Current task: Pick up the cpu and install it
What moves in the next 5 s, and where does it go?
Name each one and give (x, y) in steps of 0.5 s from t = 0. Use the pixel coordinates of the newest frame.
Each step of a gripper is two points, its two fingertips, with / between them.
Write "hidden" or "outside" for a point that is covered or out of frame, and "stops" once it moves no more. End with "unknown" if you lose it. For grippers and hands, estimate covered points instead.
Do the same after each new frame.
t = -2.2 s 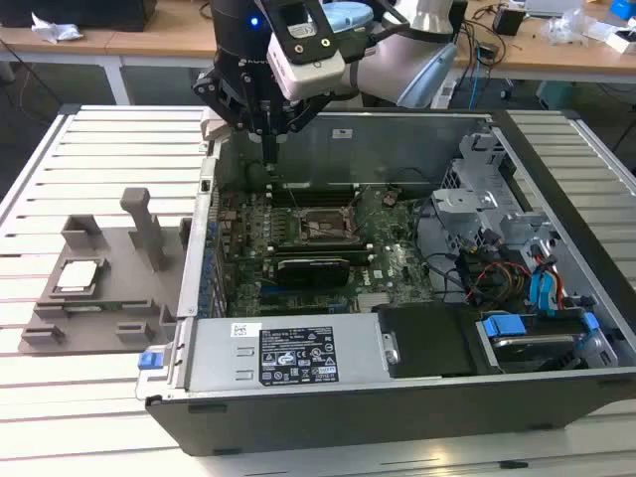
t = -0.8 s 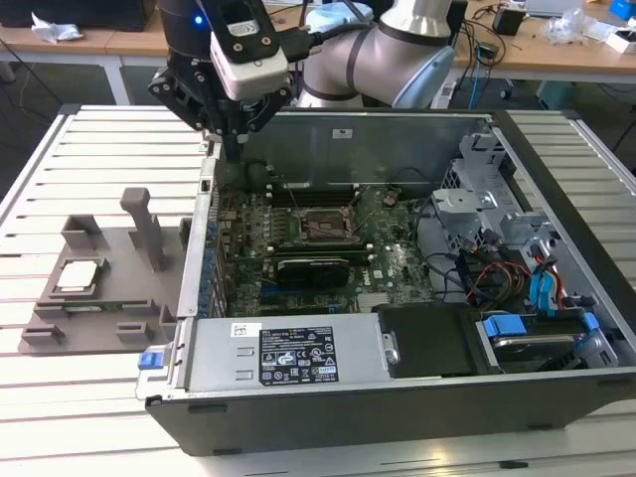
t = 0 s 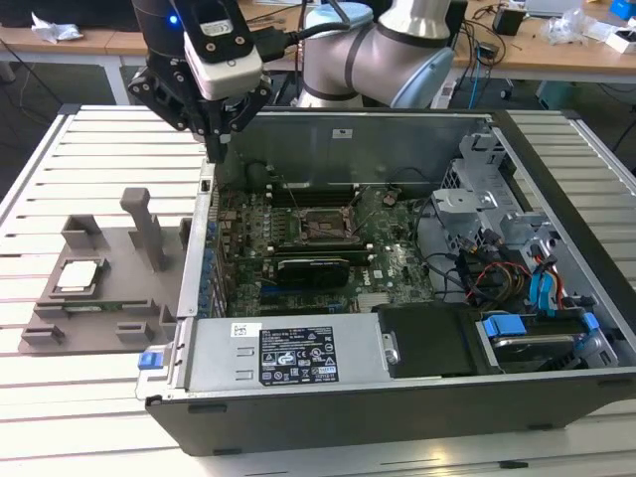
gripper: (225, 165)/(224, 165) (213, 165)/(213, 165) (204, 165)/(203, 165) (193, 166)/(192, 166) (187, 166)/(187, 166) (183, 166)/(182, 166) (174, 166)/(173, 166) (160, 166)/(159, 166) (148, 166)/(148, 166) (140, 166)/(139, 166) (131, 166)/(131, 166)

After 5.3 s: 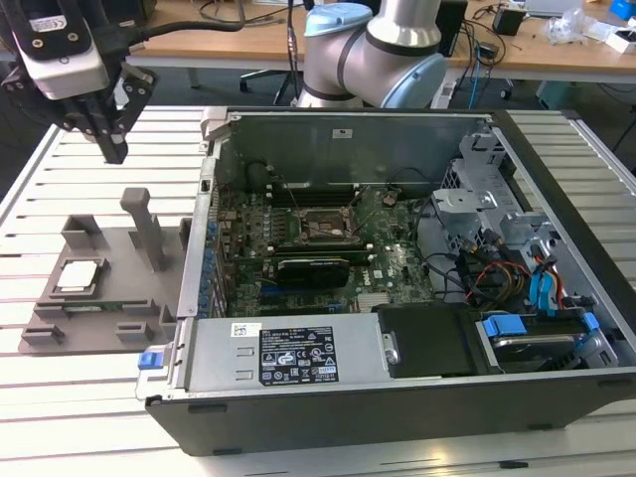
gripper: (124, 166)/(124, 166) (117, 167)/(117, 166) (110, 167)/(109, 167) (102, 167)/(101, 167) (92, 167)/(92, 167) (84, 167)/(84, 167) (75, 167)/(75, 167) (67, 167)/(66, 167) (58, 168)/(57, 168) (49, 168)/(48, 168) (39, 168)/(39, 168)

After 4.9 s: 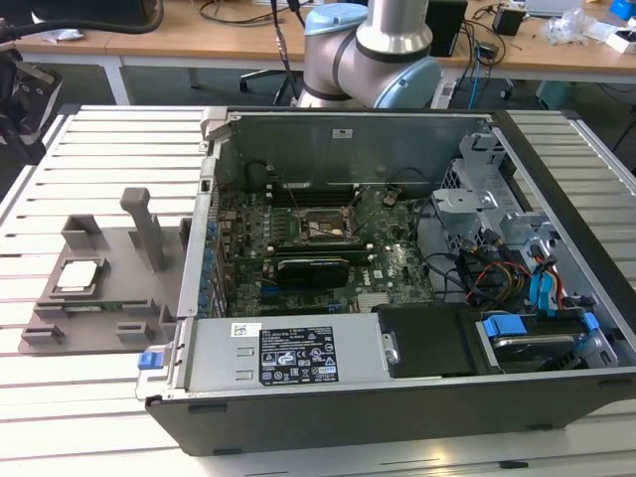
gripper: (41, 168)/(41, 168) (33, 168)/(32, 168) (25, 168)/(24, 168) (18, 168)/(17, 168) (10, 168)/(10, 168) (5, 169)/(4, 169) (4, 169)/(4, 169) (4, 169)/(3, 169) (4, 169)/(3, 169) (4, 169)/(3, 169) (13, 169)/outside

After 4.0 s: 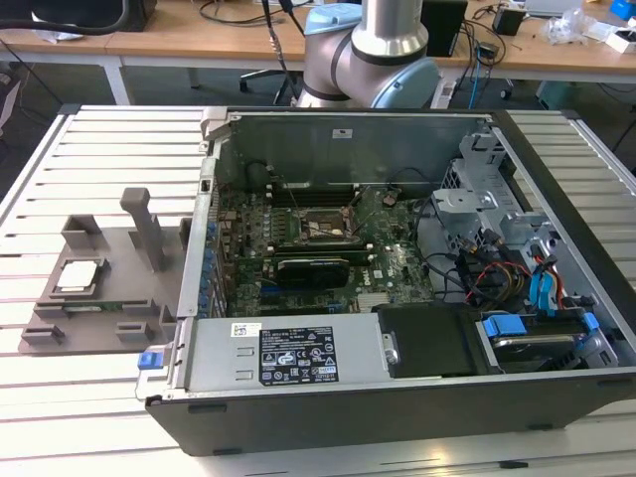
gripper: (4, 169)/(3, 169) (4, 169)/(3, 169) (13, 169)/outside (25, 168)/outside (24, 170)/outside (22, 173)/outside (22, 173)/outside (23, 174)/outside (24, 176)/outside (26, 179)/outside (28, 182)/outside

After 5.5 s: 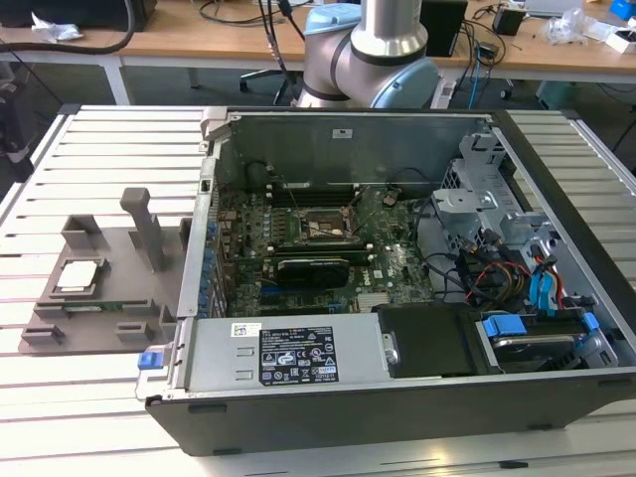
gripper: (30, 185)/outside (31, 187)/outside (32, 189)/outside (34, 191)/outside (35, 192)/outside (36, 194)/outside (37, 196)/outside (38, 197)/outside (39, 199)/outside stops

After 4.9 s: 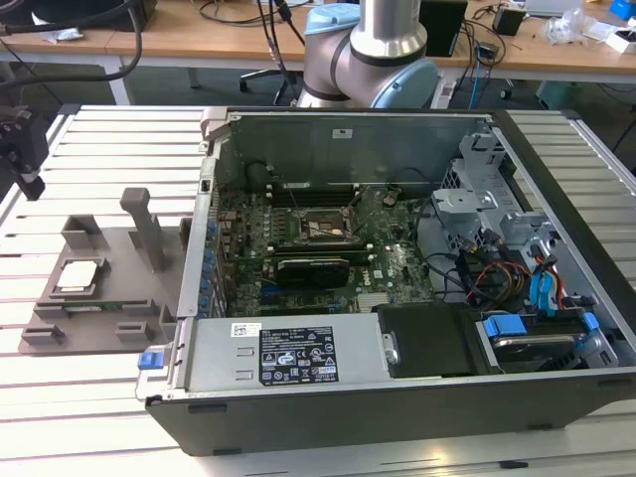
gripper: (41, 202)/outside (42, 204)/outside (43, 205)/outside (44, 206)/(1, 205) (45, 208)/(2, 207) (46, 209)/(3, 208) (46, 210)/(4, 209) (47, 211)/(5, 210) stops

